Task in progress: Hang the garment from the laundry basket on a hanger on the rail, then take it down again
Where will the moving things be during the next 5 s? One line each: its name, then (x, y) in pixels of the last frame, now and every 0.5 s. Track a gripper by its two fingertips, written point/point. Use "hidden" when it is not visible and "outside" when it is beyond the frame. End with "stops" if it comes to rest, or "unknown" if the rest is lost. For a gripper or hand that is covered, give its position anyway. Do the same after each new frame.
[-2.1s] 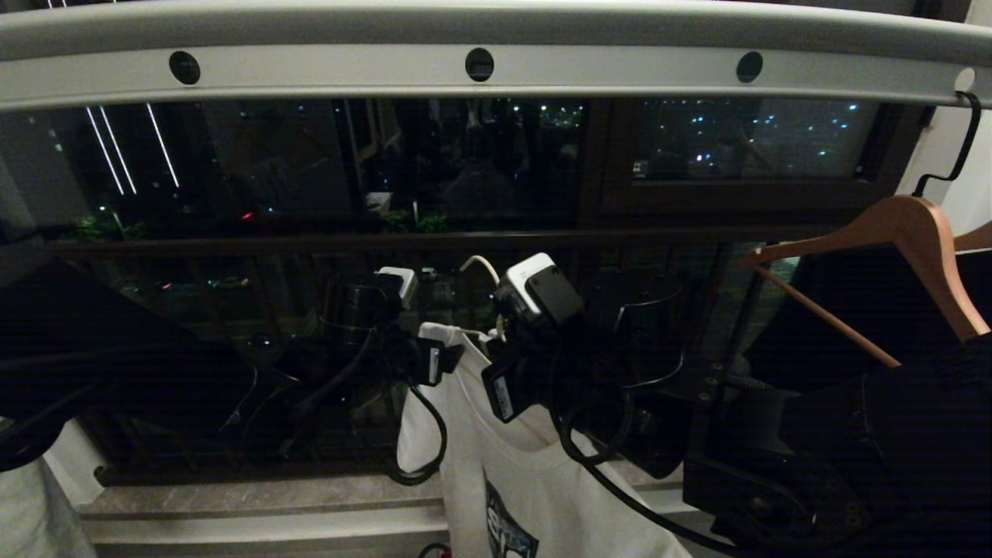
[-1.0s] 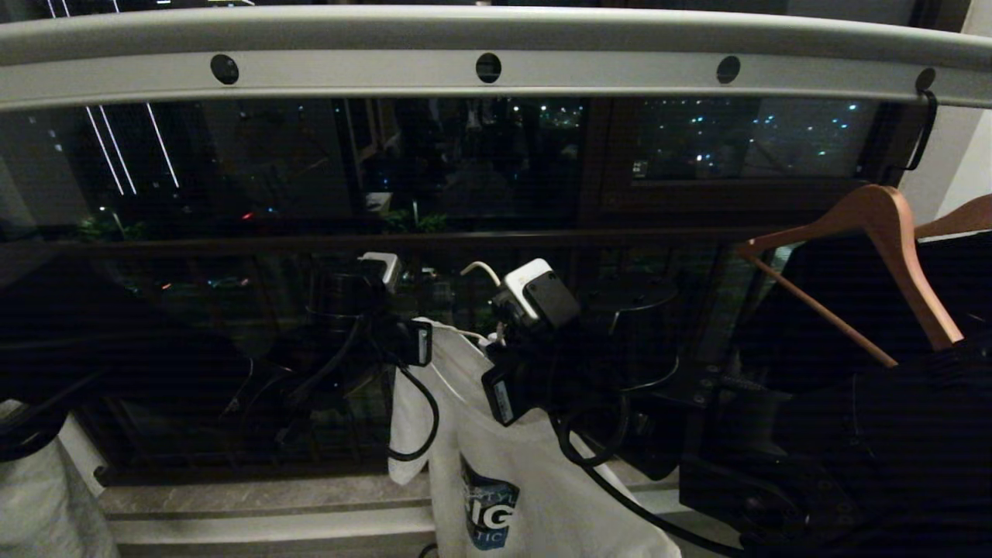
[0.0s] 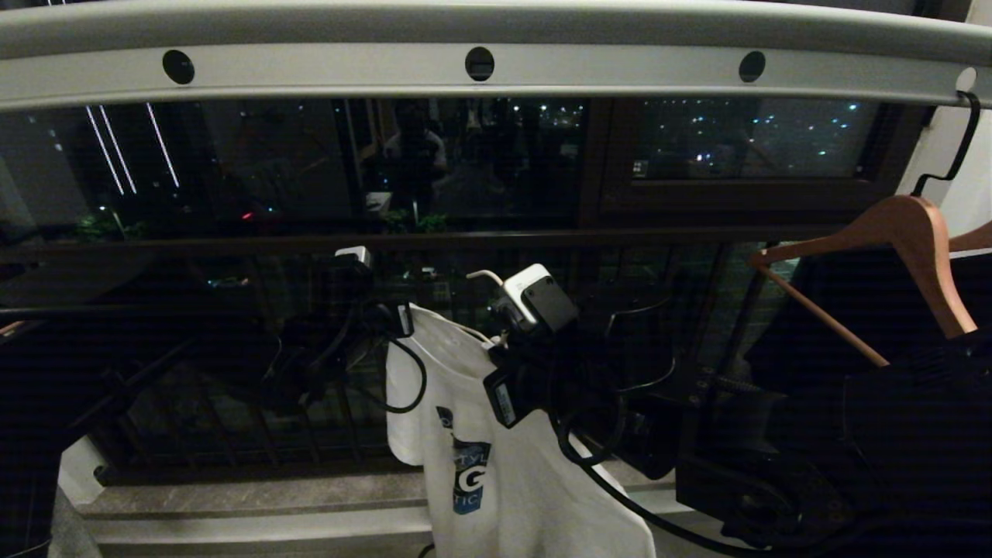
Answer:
white T-shirt with blue print: (504, 462) (501, 460) (498, 459) (497, 459) (508, 480) (503, 489) (484, 504) (465, 507) (478, 514) (492, 529) (499, 538)
white wire hanger: (502, 374) (502, 370) (501, 366) (501, 362) (504, 349) (517, 327) (536, 311) (544, 307) (549, 304) (551, 304) (558, 320)
robot's left gripper: (393, 303)/(395, 303) (379, 287)/(381, 286) (381, 293)/(383, 292) (397, 312)/(399, 312) (429, 340)/(431, 340) (441, 351)/(444, 351) (449, 379)/(451, 380) (461, 391)/(463, 391) (476, 405)/(481, 407) (446, 421)/(482, 438) (427, 408)/(465, 426)
robot's right gripper: (491, 348)/(494, 346) (493, 345)/(496, 343) (494, 344)/(497, 343) (494, 342)/(497, 340) (495, 330)/(498, 329) (511, 311)/(514, 310) (533, 272)/(536, 271) (536, 270)/(539, 269) stops

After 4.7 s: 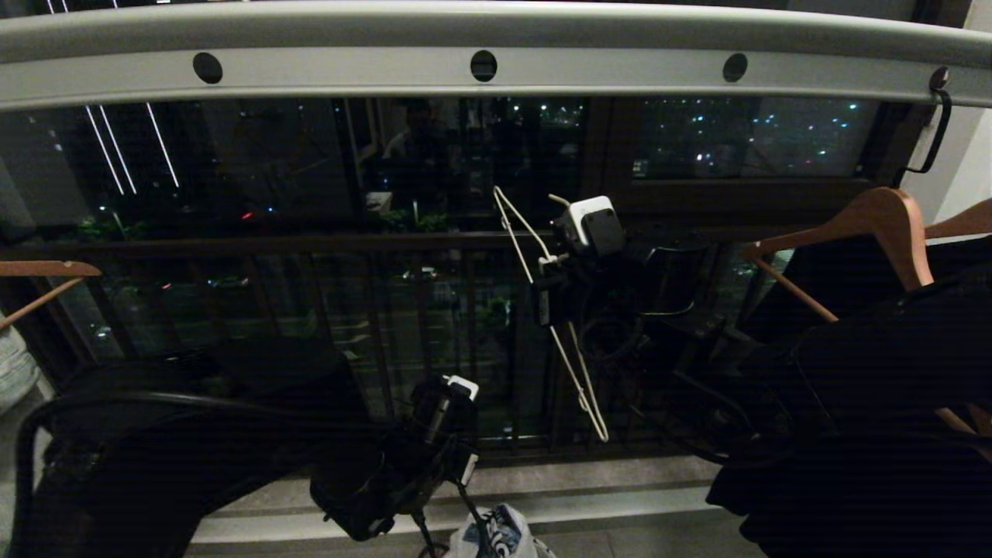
white wire hanger: (552, 304) (564, 335) (576, 366) (592, 391) (666, 362) (698, 310) (621, 283) (565, 273) (553, 261) (540, 249) (537, 240)
robot's left gripper: (432, 422)/(476, 443) (432, 388)/(457, 398) (407, 376)/(410, 378) (353, 320)/(356, 322) (227, 281)/(231, 283) (180, 267)/(185, 270) (169, 262)/(173, 265) (151, 254)/(156, 257) stops
robot's right gripper: (544, 265)/(547, 264) (541, 276)/(543, 275) (546, 319)/(549, 318) (569, 347)/(573, 346) (636, 290)/(640, 288) (686, 233)/(691, 231) (576, 219)/(580, 217) (535, 208)/(539, 206) (528, 185)/(532, 184) (514, 186)/(518, 184) (502, 175)/(506, 174)

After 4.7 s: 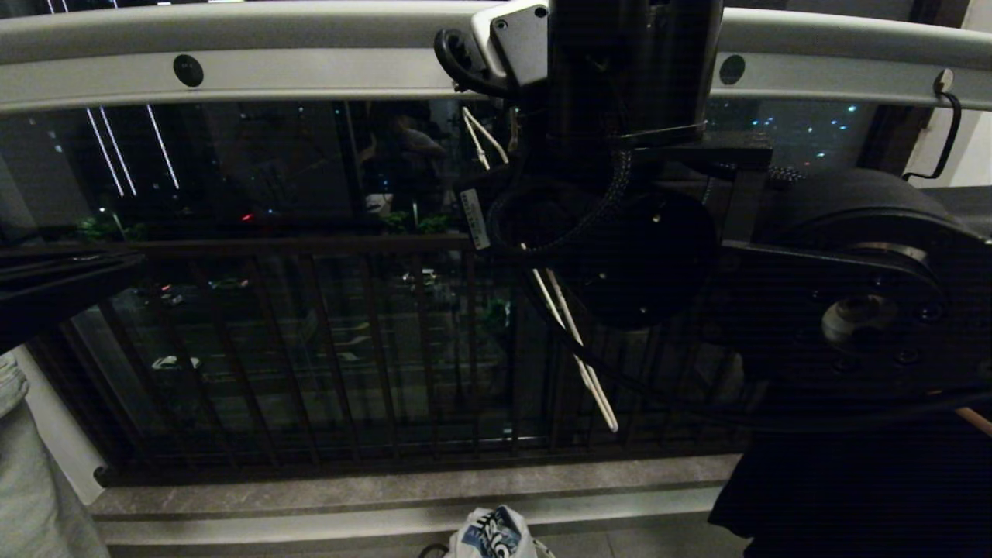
white wire hanger: (535, 243) (539, 237) (543, 231) (545, 234) (544, 257) (543, 279) (517, 277) (513, 266) (508, 264) (507, 272) (510, 279)
robot's left gripper: (147, 254)/(152, 257) (141, 252)/(145, 255) (115, 242)/(119, 245) (109, 241)/(114, 244) (110, 242)/(115, 245) (135, 260)/(139, 264) (202, 289)/(206, 293) (221, 318)/(225, 321) (18, 353)/(23, 355) outside outside
robot's right gripper: (507, 178)/(511, 177) (498, 181)/(502, 180) (509, 181)/(513, 180) (517, 176)/(520, 175) (493, 195)/(536, 176) (486, 205)/(570, 167) (541, 183)/(664, 127) (745, 126)/(750, 124) outside outside outside

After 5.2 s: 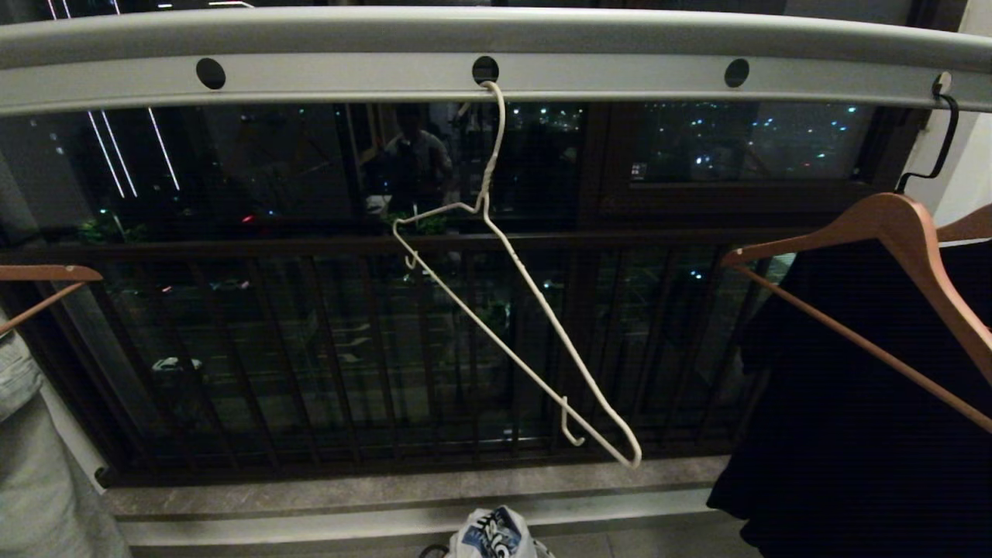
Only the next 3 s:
white wire hanger: (511, 282) (510, 285) (519, 291) (505, 304) (487, 304) (464, 301) (482, 295)

